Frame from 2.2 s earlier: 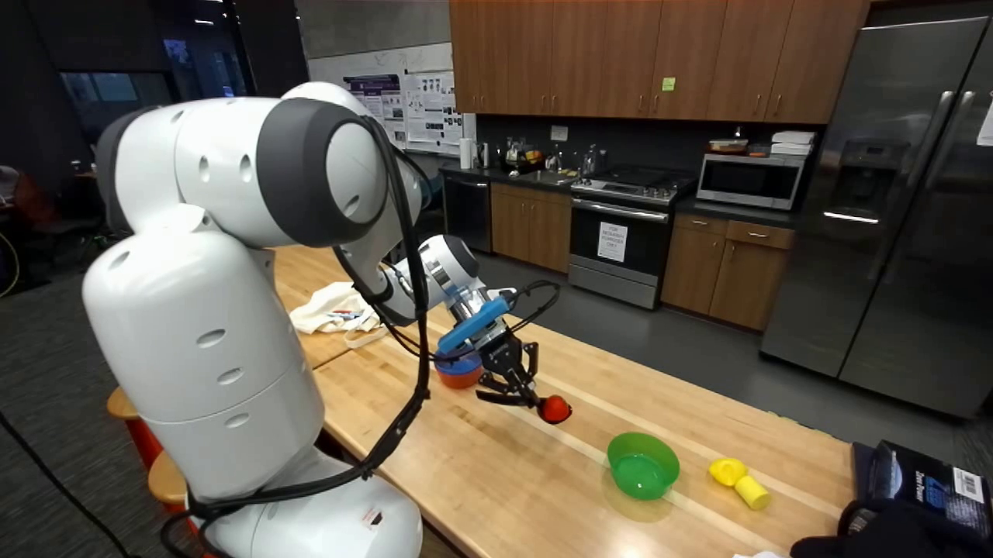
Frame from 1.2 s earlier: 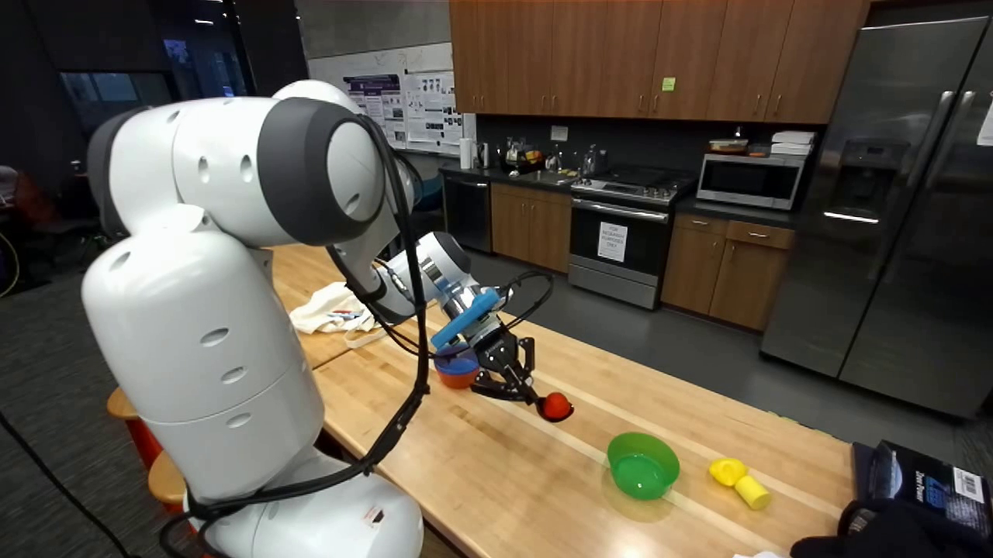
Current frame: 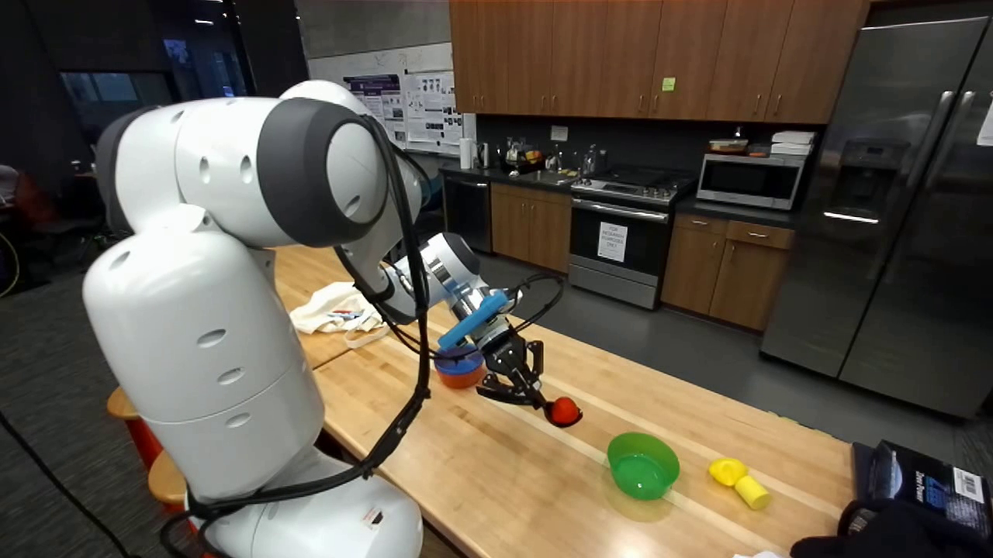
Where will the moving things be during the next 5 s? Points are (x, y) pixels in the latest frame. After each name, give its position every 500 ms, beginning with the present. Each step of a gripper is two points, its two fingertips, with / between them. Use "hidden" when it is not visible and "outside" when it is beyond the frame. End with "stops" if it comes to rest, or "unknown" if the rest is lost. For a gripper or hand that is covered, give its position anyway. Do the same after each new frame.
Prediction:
red toy strawberry: (565, 409) (573, 418) (582, 428) (587, 435) (593, 442) (593, 437) (593, 431) (595, 430) (599, 432) (605, 436) (611, 440)
black slotted spoon: (532, 403) (541, 411) (549, 418) (555, 424) (560, 429) (561, 425) (561, 420) (564, 418) (568, 418) (572, 422) (577, 425)
gripper: (545, 406)/(542, 409) (551, 411)/(548, 414) (562, 423)/(559, 425) (569, 431)/(565, 433) (573, 435)/(570, 437) (573, 434)/(570, 436) (574, 427)/(570, 429) (576, 423)/(573, 424) (580, 425)/(577, 427) (586, 429)/(583, 431) (591, 434)/(587, 436)

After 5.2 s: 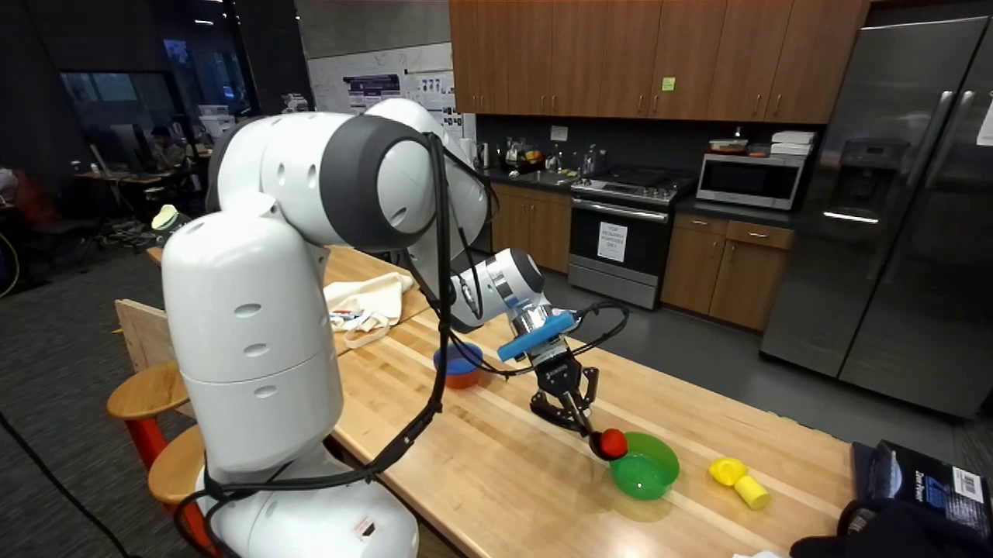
red toy strawberry: (613, 442) (614, 442) (614, 442) (610, 439) (601, 429) (590, 413) (580, 402) (574, 397) (571, 394) (570, 395) (584, 411)
black slotted spoon: (579, 426) (580, 426) (582, 425) (580, 423) (576, 419) (569, 413) (559, 406) (555, 403) stops
green plastic bowl: (642, 465) (642, 466) (641, 466) (635, 466) (618, 445) (595, 408) (584, 391) stops
gripper: (593, 435)/(589, 437) (595, 436)/(591, 437) (596, 434)/(592, 436) (593, 432)/(589, 433) (590, 428)/(587, 429) (575, 414)/(572, 416) (564, 405)/(561, 406) (558, 401)/(555, 402) stops

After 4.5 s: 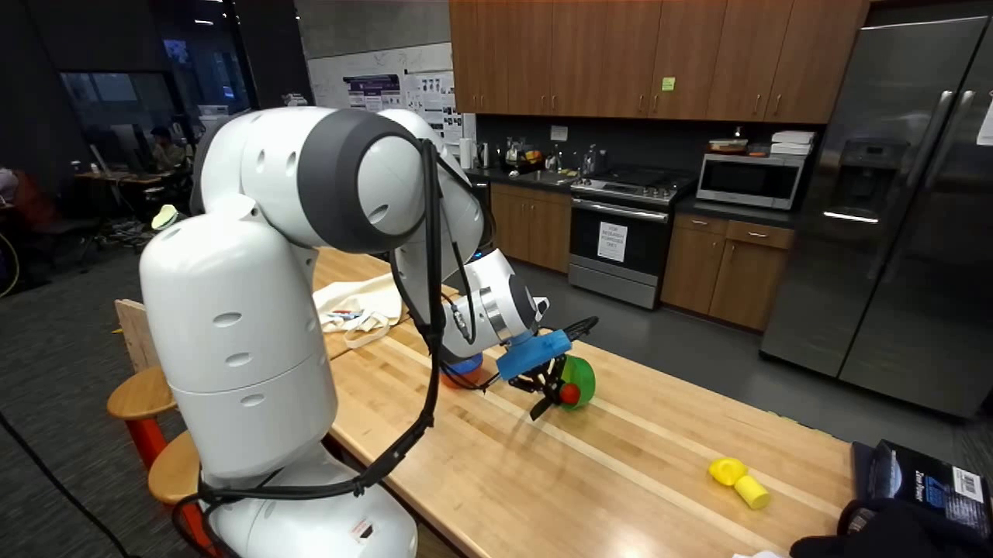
red toy strawberry: (569, 394) (583, 410) (605, 431) (637, 472) (642, 497) (620, 503) (616, 507) (610, 493) (614, 486) stops
black slotted spoon: (552, 400) (551, 405) (546, 408) (542, 412) (532, 412) (509, 399) (498, 397) (498, 397) (498, 401) (501, 396) (502, 405)
nested blue and red bowls: (458, 366) (458, 366) (458, 366) (458, 366) hidden (417, 358) stops
gripper: (555, 398)/(552, 400) (556, 400)/(553, 402) (556, 408)/(554, 410) (552, 410)/(549, 413) (541, 415)/(540, 418) (514, 391)/(513, 394) (504, 391)/(502, 399) (504, 391)/(502, 398) (508, 383)/(502, 402) (518, 362)/(501, 395) (523, 354)/(504, 385)

